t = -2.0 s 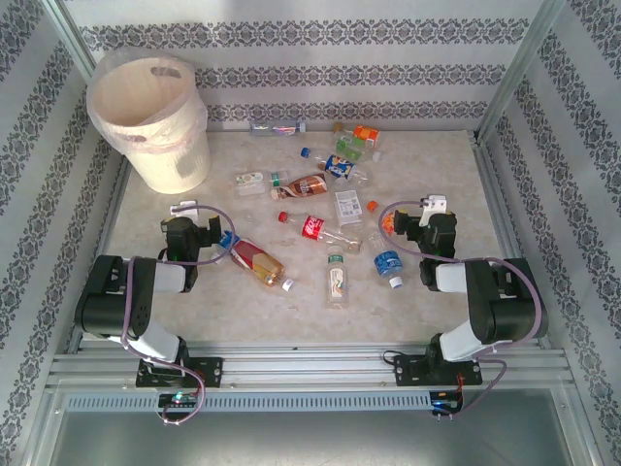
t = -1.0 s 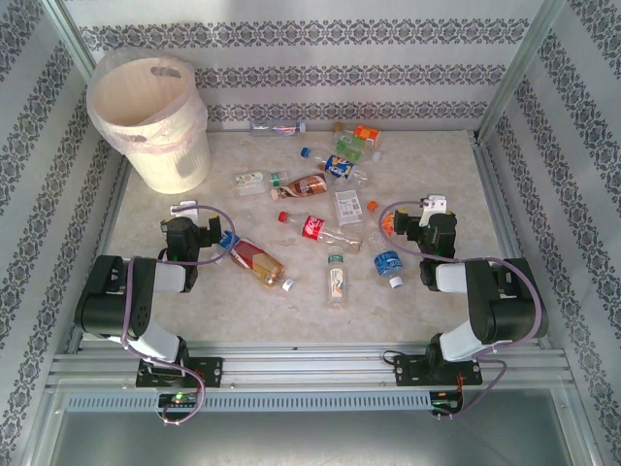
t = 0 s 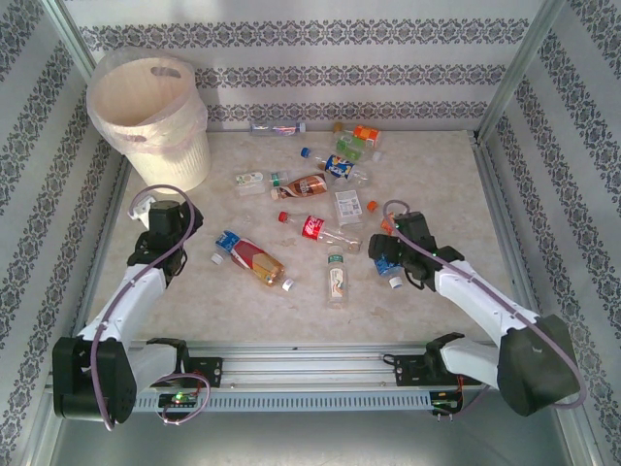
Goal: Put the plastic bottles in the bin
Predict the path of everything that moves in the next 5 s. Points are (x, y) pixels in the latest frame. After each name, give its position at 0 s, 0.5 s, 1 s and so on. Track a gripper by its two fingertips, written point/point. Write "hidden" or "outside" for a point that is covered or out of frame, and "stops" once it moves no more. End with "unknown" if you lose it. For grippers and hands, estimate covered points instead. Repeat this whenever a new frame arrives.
blue-label water bottle: (385, 259) (385, 259) (384, 257) (370, 221) (336, 209) (321, 201) (316, 201) (286, 190) (228, 138) (174, 86) (162, 84)
robot's left gripper: (159, 232)/(187, 210) (171, 234)/(197, 212) (188, 221)/(213, 202) (229, 202)/(255, 189) (292, 186)/(314, 183) (313, 185)/(335, 185) (318, 187)/(332, 184) (281, 172)/(297, 167) (213, 125)/(234, 117) (139, 61)/(162, 49) (120, 65)/(142, 53)
robot's right gripper: (378, 244)/(411, 251) (371, 263)/(402, 268) (374, 265)/(396, 268) (360, 233)/(381, 234) (324, 224)/(341, 224) (311, 217)/(326, 216) (306, 219)/(325, 216) (319, 207)/(347, 200) (352, 199)/(383, 204) (348, 195)/(379, 201) (348, 194)/(379, 200)

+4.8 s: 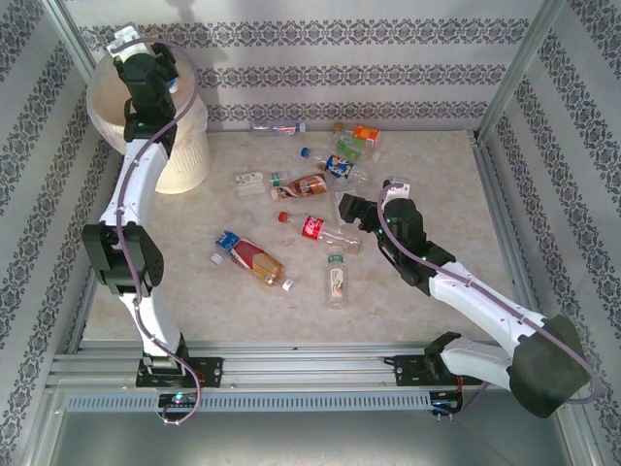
blue-label water bottle: (163, 79) (161, 92) (170, 105) hidden hidden hidden hidden hidden hidden hidden hidden
clear tea bottle with green band: (336, 278) (336, 278) (336, 278) (336, 278) (336, 278) (336, 278) (336, 278) (336, 277) (338, 272) (343, 223) (321, 197)
cream bin with plastic liner: (152, 120) (152, 120) (161, 125) stops
robot's left gripper: (126, 52)/(149, 41) (135, 81)/(155, 69) (151, 100)/(169, 87) (161, 107)/(180, 90) (167, 102)/(189, 84) (165, 97)/(192, 77) (227, 132)/(256, 118) (229, 162)/(258, 146) (229, 162)/(257, 145) (234, 168)/(263, 152) (269, 185)/(293, 176)
robot's right gripper: (348, 195)/(379, 201) (345, 192)/(376, 198) (345, 193)/(374, 200) (344, 193)/(373, 201) (353, 201)/(382, 210) (334, 264)/(366, 264) (323, 291)/(355, 286) (326, 295)/(355, 290) (333, 292)/(352, 289) (336, 245)/(353, 243) (314, 209)/(327, 207)

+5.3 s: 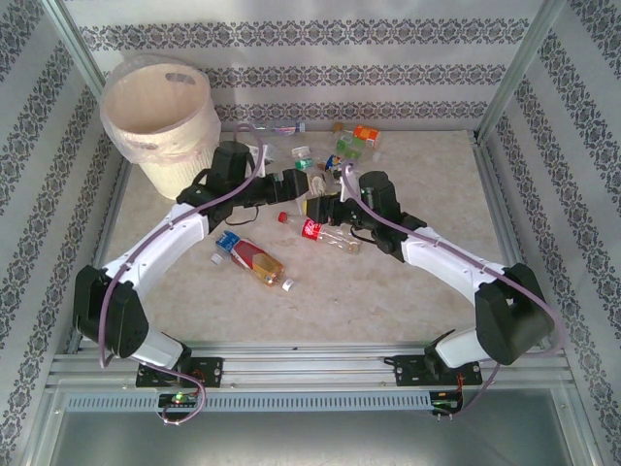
clear tea bottle with green band: (309, 182) (296, 183) (293, 183) hidden hidden hidden hidden hidden hidden hidden hidden
robot's left gripper: (284, 190)/(309, 184) (291, 188)/(310, 184) (291, 187)/(308, 183) (278, 178)/(296, 174) (234, 124)/(256, 120) (171, 64)/(196, 58) (139, 79)/(161, 73) (154, 116)/(175, 110) (160, 117)/(189, 107) (161, 90)/(193, 75) (195, 106)/(221, 90)
robot's right gripper: (305, 204)/(317, 200) (294, 207)/(306, 202) (288, 209)/(308, 199) (313, 197)/(341, 188) (343, 188)/(375, 188) (344, 188)/(376, 189) (343, 190)/(376, 191) (347, 193)/(380, 195) (352, 192)/(385, 195) (363, 198)/(396, 205) (346, 208)/(378, 210)

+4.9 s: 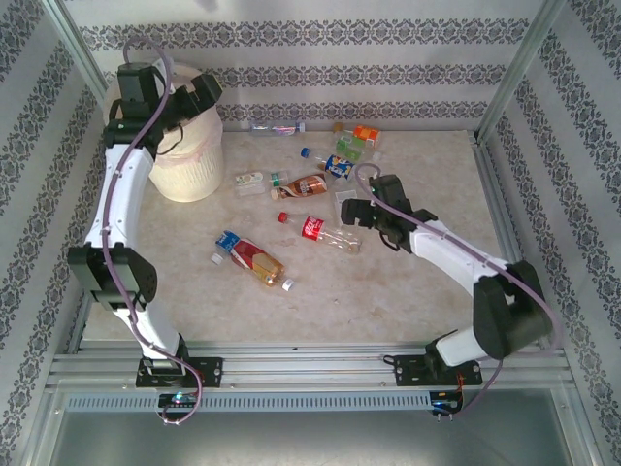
square clear bottle with white label: (347, 205) (347, 205) (346, 205) (344, 204) (343, 185) (334, 176) (320, 177) (311, 182) (306, 185) (296, 185) (261, 154)
red-label Coca-Cola bottle: (320, 231) (320, 231) (319, 232) (313, 243) (308, 252) (305, 259) stops
robot's left gripper: (190, 103)/(216, 87) (191, 122)/(218, 107) (185, 143)/(214, 127) (184, 150)/(214, 134) (208, 153)/(234, 140) (283, 171)/(305, 165) (304, 170)/(324, 164) (309, 170)/(323, 165) (309, 172)/(322, 167) (290, 166)/(304, 161) (250, 132)/(267, 127)
robot's right gripper: (349, 209)/(381, 212) (336, 208)/(368, 207) (332, 214)/(363, 212) (335, 216)/(363, 213) (335, 202)/(362, 201) (322, 194)/(347, 192) (311, 198)/(333, 193) (305, 206)/(326, 198) (304, 209)/(329, 198) (328, 188)/(357, 179) (367, 175)/(398, 183)

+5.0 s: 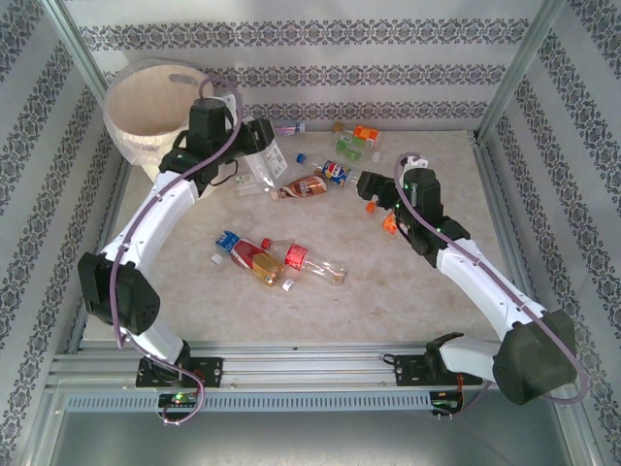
square clear bottle with white label: (265, 157) (214, 116) hidden hidden hidden hidden hidden hidden hidden hidden hidden
robot's left gripper: (252, 133)/(269, 129) (191, 82)/(214, 79) (112, 57)/(138, 52) (112, 82)/(133, 78) (114, 94)/(142, 89) (127, 88)/(164, 81) (157, 81)/(196, 69) (197, 122)/(232, 111) (190, 136)/(225, 122) (184, 141)/(219, 127) (177, 147)/(213, 132)
robot's right gripper: (366, 175)/(398, 183) (368, 174)/(399, 184) (362, 181)/(392, 190) (357, 182)/(386, 192) (356, 189)/(385, 199) (358, 187)/(388, 198) (363, 189)/(392, 199) (370, 197)/(403, 202) (383, 215)/(416, 210) (392, 237)/(419, 224) (390, 240)/(410, 227)

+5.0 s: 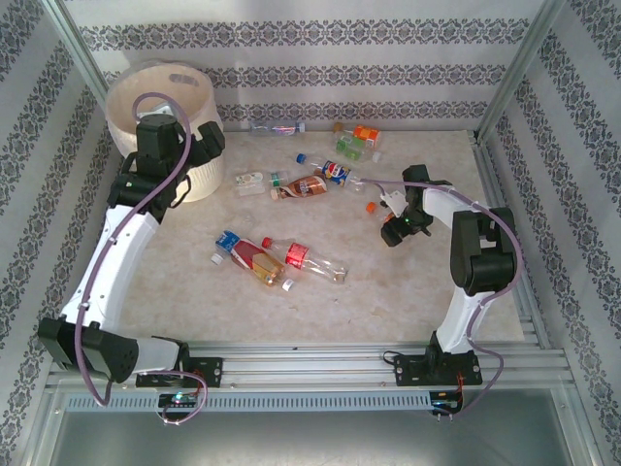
small orange-capped bottle: (390, 221) (392, 217) (377, 184) (353, 181) (329, 178) (313, 176) (312, 176) (309, 175) (295, 168) (242, 144) (179, 98)
robot's left gripper: (177, 147)/(213, 132) (180, 150)/(216, 135) (216, 151)/(245, 140) (248, 161)/(274, 152) (289, 175)/(312, 169) (306, 168)/(326, 164) (313, 166)/(328, 165) (311, 167)/(325, 165) (297, 159)/(310, 156) (234, 129)/(249, 124) (162, 80)/(180, 72)
robot's right gripper: (390, 240)/(410, 227) (397, 235)/(410, 227) (376, 203)/(393, 198) (336, 196)/(352, 196) (314, 196)/(326, 197) (304, 196)/(316, 196) (304, 195)/(316, 195) (300, 198)/(321, 195) (318, 188)/(342, 179) (336, 178)/(366, 169) (337, 178)/(367, 172)

